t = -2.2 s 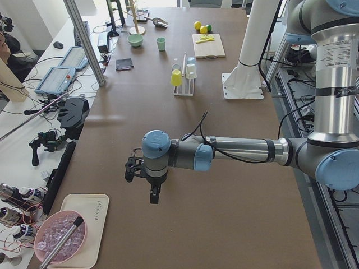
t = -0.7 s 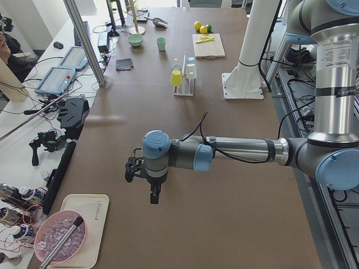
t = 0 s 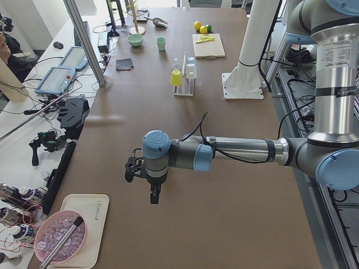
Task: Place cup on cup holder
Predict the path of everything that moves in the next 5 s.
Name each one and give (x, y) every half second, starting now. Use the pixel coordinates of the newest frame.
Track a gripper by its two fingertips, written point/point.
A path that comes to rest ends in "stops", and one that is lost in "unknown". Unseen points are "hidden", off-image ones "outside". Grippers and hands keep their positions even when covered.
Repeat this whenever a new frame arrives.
robot's left gripper: (155, 200)/(158, 180) (155, 200)/(158, 180) (155, 200)/(158, 180) (156, 201)/(158, 180) (156, 200)/(158, 180) (142, 183)/(146, 164) (137, 160)/(142, 145) (135, 147)/(140, 134) (138, 144)/(144, 132) (142, 144)/(149, 132) (149, 148)/(154, 137)
robot's right gripper: (189, 3)/outside (189, 3)/outside (188, 2)/outside (185, 3)/outside (183, 11)/(179, 6) (180, 21)/(175, 15) (178, 26)/(171, 20) (173, 34)/(166, 29) (168, 39)/(160, 35) (166, 41)/(157, 38) (164, 44)/(154, 42)

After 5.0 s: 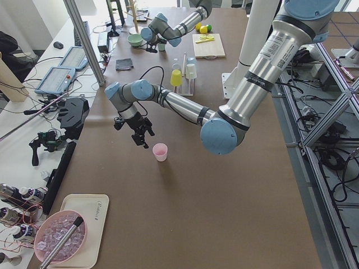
robot's left gripper: (149, 148)/(154, 137) (149, 154)/(155, 141) (144, 158)/(150, 145) (141, 155)/(147, 142) (149, 152)/(155, 139) (151, 153)/(157, 141) (150, 156)/(157, 144) (152, 158)/(159, 146) (155, 159)/(162, 146) (158, 161)/(165, 148) (159, 163)/(167, 150)
robot's right gripper: (164, 44)/(153, 42) (163, 45)/(153, 44) (165, 45)/(155, 44) (166, 45)/(156, 44) (167, 45)/(157, 45) (168, 46)/(158, 46) (169, 46)/(159, 46) (169, 46)/(159, 45) (170, 44)/(161, 44) stops

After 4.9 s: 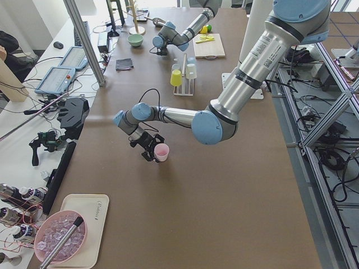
pink cup: (162, 152) (162, 149) (163, 145) (158, 136) (150, 122) (143, 114) (142, 106) (144, 98) (147, 89) (155, 70) (168, 61)
light green cup: hidden hidden hidden hidden (159, 32) (160, 26) (161, 23) (162, 23) (163, 22) (161, 19) (161, 15)
robot's left gripper: (159, 163)/(167, 150) (161, 162)/(167, 152) (163, 156)/(168, 147) (154, 147)/(161, 139) (144, 132)/(153, 126) (136, 122)/(146, 117) (125, 111)/(136, 107) (125, 92)/(134, 88) (138, 80)/(148, 77) (147, 64)/(157, 61) (164, 59)/(173, 55)
robot's right gripper: (171, 43)/(161, 43) (170, 43)/(163, 43) (170, 43)/(162, 42) (169, 42)/(162, 42) (165, 36)/(158, 35) (164, 28)/(157, 26) (167, 26)/(160, 24) (168, 26)/(162, 25) (166, 24)/(159, 24) (165, 20)/(157, 21) (165, 15)/(156, 16)

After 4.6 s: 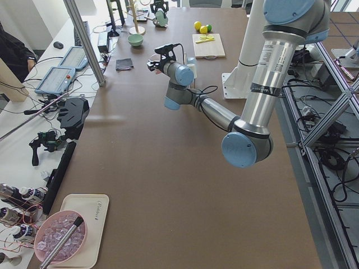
pink cup: (158, 66) (172, 60) (182, 59) (190, 60) (192, 60) (191, 60) (191, 61) (190, 63) (190, 66) (190, 68) (190, 72)
light green cup: (161, 19) (161, 14) (163, 20) (165, 32) (171, 43) (176, 53) (175, 53) (174, 54) (174, 54) stops
robot's left gripper: (150, 61)/(161, 58) (168, 59)/(177, 54) (181, 58)/(190, 54) (186, 61)/(194, 57) (186, 57)/(193, 53) (185, 59)/(192, 56) (184, 60)/(191, 57) (184, 62)/(191, 58) (183, 64)/(190, 60) (183, 66)/(190, 63) (182, 68)/(189, 65)
robot's right gripper: (165, 20)/(157, 20) (165, 14)/(156, 14) (165, 19)/(156, 18) (169, 36)/(160, 34) (176, 49)/(166, 47) (179, 56)/(170, 54) (178, 58)/(169, 56) (176, 57)/(168, 55) (177, 57)/(168, 55) stops

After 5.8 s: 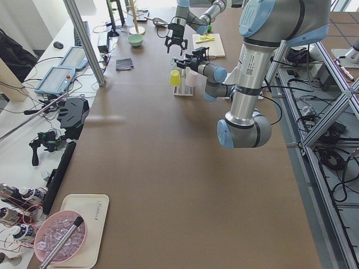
robot's left gripper: (174, 61)/(184, 56) (166, 62)/(177, 59) (162, 65)/(173, 62) (155, 78)/(166, 74) (140, 96)/(151, 90) (137, 127)/(144, 117) (150, 161)/(154, 146) (165, 194)/(167, 175) (170, 209)/(169, 187) (166, 208)/(165, 186) (163, 208)/(163, 187)
robot's right gripper: (180, 57)/(168, 55) (180, 56)/(168, 54) (177, 48)/(166, 46) (170, 38)/(162, 34) (172, 28)/(167, 22) (176, 17)/(175, 11) (180, 8)/(181, 4) (180, 4)/outside stops

